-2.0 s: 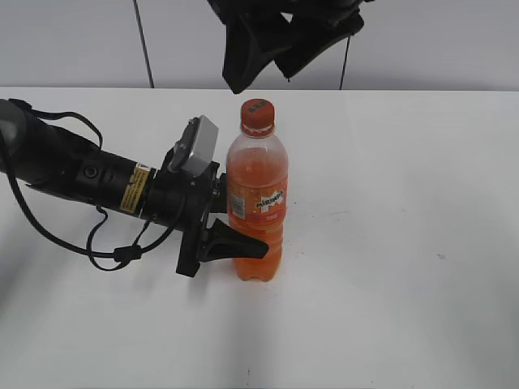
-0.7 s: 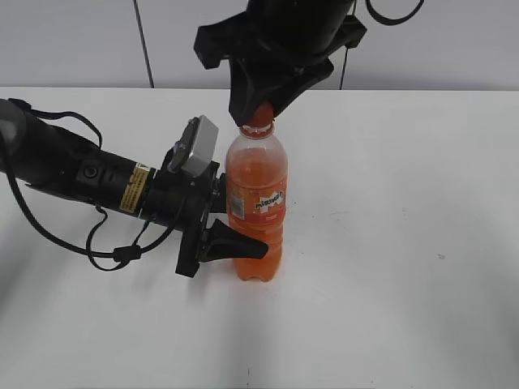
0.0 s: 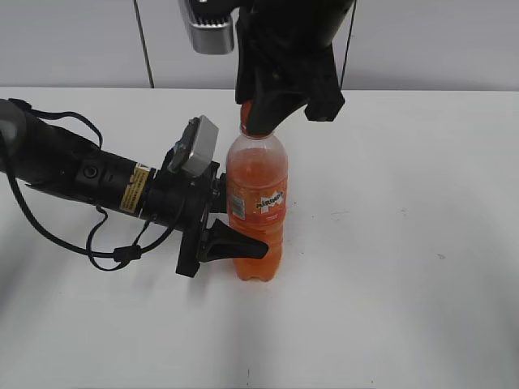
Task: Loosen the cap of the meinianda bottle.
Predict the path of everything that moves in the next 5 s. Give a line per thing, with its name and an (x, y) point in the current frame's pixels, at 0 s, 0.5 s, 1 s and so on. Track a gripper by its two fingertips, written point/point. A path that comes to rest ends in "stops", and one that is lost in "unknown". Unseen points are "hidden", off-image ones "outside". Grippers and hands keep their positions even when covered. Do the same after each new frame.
orange bottle cap: (257, 113) (259, 109) (275, 65) (362, 67) (466, 115) (464, 186) (443, 207) (432, 212) (422, 218) (417, 220) (415, 220)
orange Mirinda soda bottle: (257, 199) (259, 198) (256, 200) (256, 200) (257, 196) (258, 188) (258, 184) (257, 183) (257, 182) (255, 183) (251, 186)
robot's left gripper: (268, 219)/(267, 245) (271, 218)/(268, 244) (268, 221)/(266, 247) (268, 221)/(266, 247) (268, 220)/(266, 246) (269, 202)/(269, 228) (268, 200)/(269, 226) (268, 200)/(270, 226) (267, 201)/(270, 224) (269, 198)/(272, 228) (243, 214)/(240, 246)
robot's right gripper: (262, 124)/(252, 102) (258, 114)/(254, 91) (253, 67)/(274, 56) (349, 46)/(372, 41) (478, 117)/(502, 114) (453, 182)/(475, 180) (428, 214)/(446, 212) (419, 219)/(442, 217) (411, 220)/(451, 216) (413, 205)/(454, 201) (420, 176)/(463, 172)

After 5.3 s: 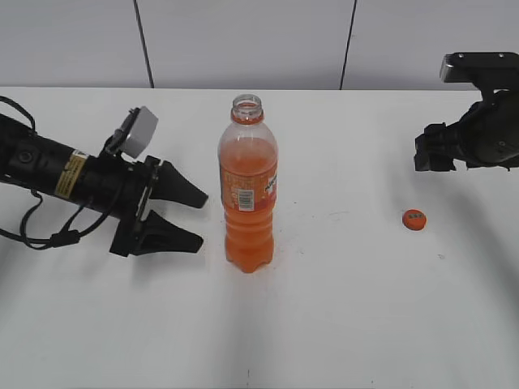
robot's left gripper: (206, 205)/(203, 235) (126, 115)/(147, 140) outside/(19, 110) outside/(7, 181) outside outside outside stops
robot's right gripper: (424, 166)/(468, 161) (434, 131)/(478, 120) (459, 89)/(504, 71) (501, 102)/outside outside outside outside outside stops

